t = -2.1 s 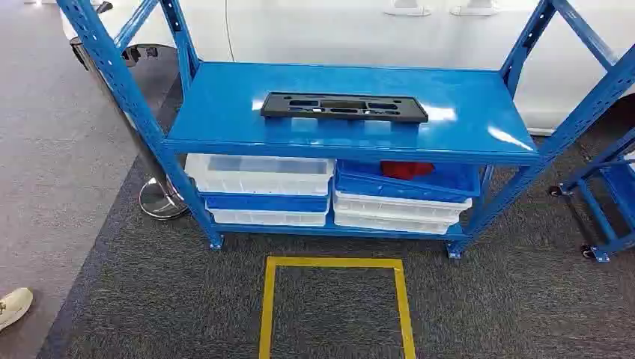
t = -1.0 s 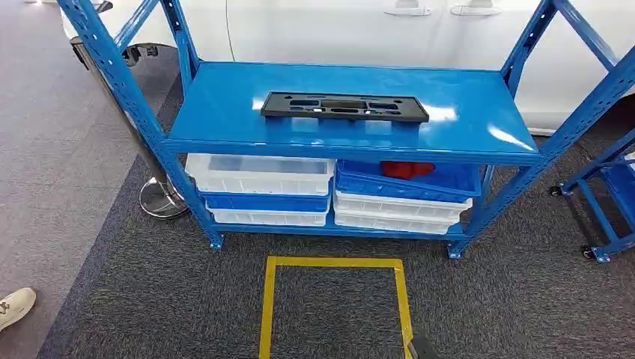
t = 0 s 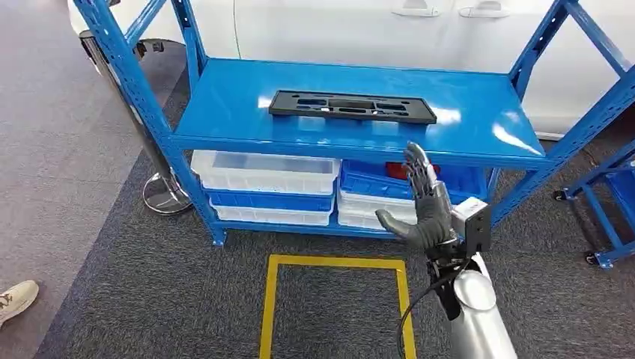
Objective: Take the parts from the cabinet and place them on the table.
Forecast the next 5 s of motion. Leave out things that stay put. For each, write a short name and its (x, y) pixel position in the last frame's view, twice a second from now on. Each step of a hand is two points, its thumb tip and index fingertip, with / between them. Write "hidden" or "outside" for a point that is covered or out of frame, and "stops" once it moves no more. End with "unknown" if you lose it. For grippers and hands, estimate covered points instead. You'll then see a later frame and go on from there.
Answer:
black license plate holder: (352, 106) (336, 105) (340, 111) (336, 123) (344, 138) (354, 148) (353, 157) (319, 164) (304, 174) (287, 183) (288, 193)
right robot hand: (378, 212)/(411, 144) (379, 203)/(443, 78) (369, 206)/(425, 76) (360, 206)/(412, 75) (348, 210)/(388, 85) (351, 200)/(386, 89) (370, 188)/(398, 90) (411, 197)/(407, 90) (395, 197)/(401, 96) (347, 211)/(364, 120) (265, 263)/(265, 182)

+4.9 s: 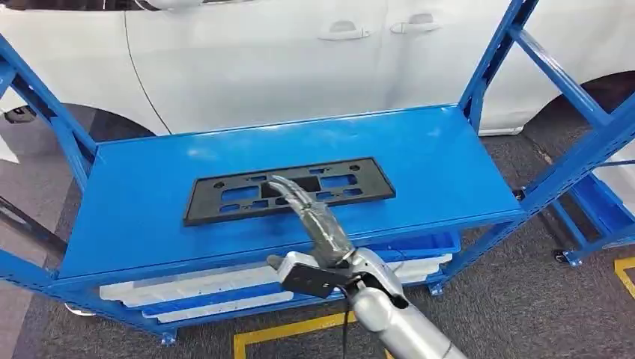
black license plate holder: (290, 190) (282, 203) (274, 215) (267, 227) (279, 231) (275, 234) (280, 227) (286, 221) (281, 218) (268, 189) (279, 148)
right robot hand: (270, 260)/(272, 178) (248, 274)/(236, 199) (226, 289)/(200, 221) (203, 303)/(164, 243) (227, 288)/(188, 237) (257, 267)/(225, 223) (289, 245)/(265, 204) (304, 235)/(289, 206) (304, 232)/(293, 211) (305, 219)/(295, 195) (315, 212)/(313, 183)

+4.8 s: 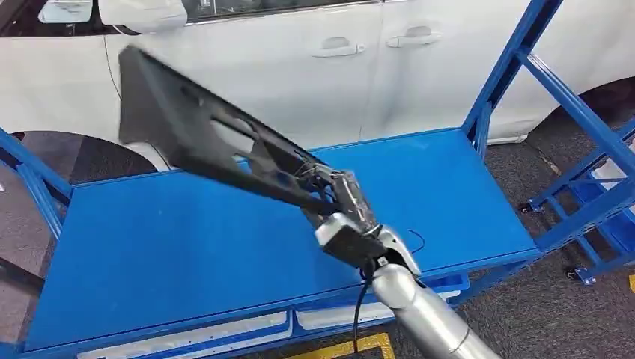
black license plate holder: (256, 151) (315, 144) (373, 137) (403, 129) (413, 121) (423, 115) (419, 121) (381, 129) (343, 137) (316, 144) (322, 144)
right robot hand: (310, 206)/(301, 177) (324, 220)/(332, 192) (339, 233)/(363, 208) (353, 231)/(383, 208) (369, 220)/(398, 198) (380, 213)/(409, 192) (375, 220)/(404, 196) (361, 215)/(388, 192) (347, 210)/(371, 188) (337, 204)/(358, 184) (338, 200)/(364, 181)

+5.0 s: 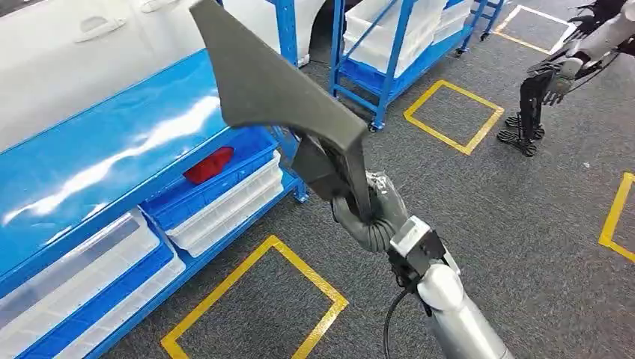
black license plate holder: (322, 144) (417, 198) (355, 124) (358, 117) (358, 108) (355, 97) (350, 100) (347, 130) (366, 188) (393, 195) (406, 190)
right robot hand: (338, 200)/(364, 181) (376, 238)/(399, 228) (371, 198)/(392, 174) (365, 191)/(391, 171) (361, 182)/(389, 163) (360, 170)/(385, 151) (357, 172)/(381, 152) (357, 198)/(381, 179) (370, 242)/(394, 228) (377, 245)/(404, 234) (389, 240)/(417, 225)

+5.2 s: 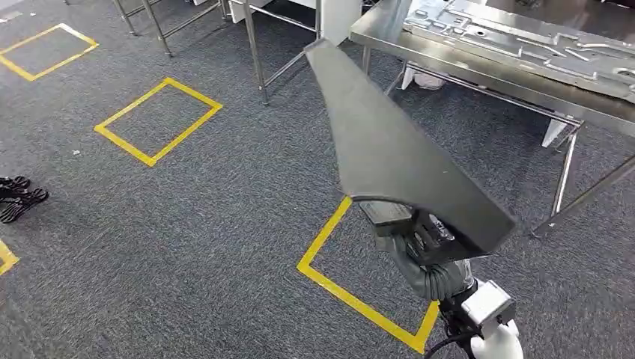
black license plate holder: (405, 188) (419, 178) (413, 169) (408, 160) (405, 157) (405, 155) (403, 153) (406, 151) (408, 149) (409, 147) (415, 139)
right robot hand: (394, 239)/(421, 220) (397, 231)/(427, 208) (393, 229)/(423, 206) (390, 227)/(419, 204) (388, 224)/(417, 201) (388, 222)/(417, 200) (387, 220)/(416, 197) stops

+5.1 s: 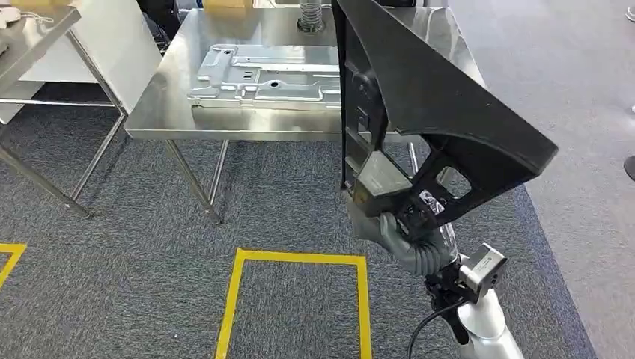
black license plate holder: (417, 137) (419, 134) (417, 129) (422, 128) (433, 124) (437, 103) (380, 92) (292, 144) (265, 195) (296, 202) (301, 202)
right robot hand: (386, 216)/(420, 193) (386, 213)/(420, 191) (384, 210)/(419, 188) (386, 207)/(423, 186) (392, 202)/(431, 183) (409, 175)/(443, 154) (396, 141)/(406, 115) (328, 161)/(317, 139) (297, 200)/(285, 181) (316, 209)/(306, 189) (306, 226)/(304, 184)

